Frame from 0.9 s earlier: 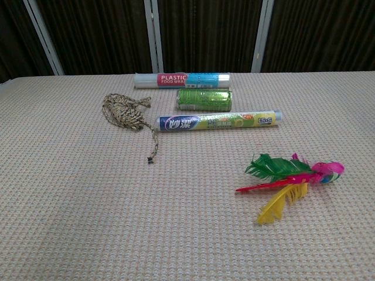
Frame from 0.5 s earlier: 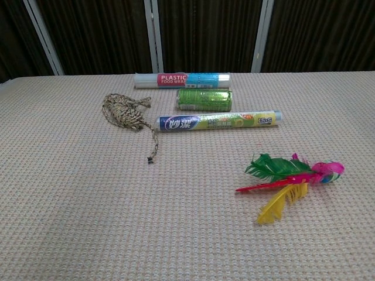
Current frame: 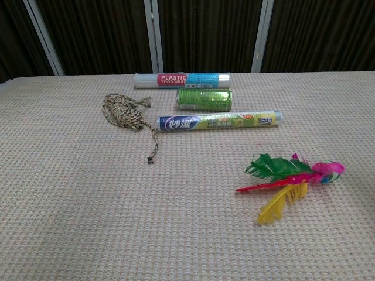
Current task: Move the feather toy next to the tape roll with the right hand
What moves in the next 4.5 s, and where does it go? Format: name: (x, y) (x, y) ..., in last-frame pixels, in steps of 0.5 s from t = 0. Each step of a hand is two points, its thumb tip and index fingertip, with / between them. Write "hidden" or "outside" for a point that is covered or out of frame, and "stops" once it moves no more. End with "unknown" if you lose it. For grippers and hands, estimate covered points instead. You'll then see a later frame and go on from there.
colorful feather shuttlecock toy: (291, 181) (291, 181) (291, 181) (298, 182) (336, 151) (364, 136) (372, 153) (374, 171) stops
right robot hand: outside (352, 199)/(316, 159) (313, 203)/(278, 163) (296, 197)/(278, 166) (332, 165)/(332, 146) (358, 145)/(368, 130) (365, 144)/(374, 124) outside outside outside

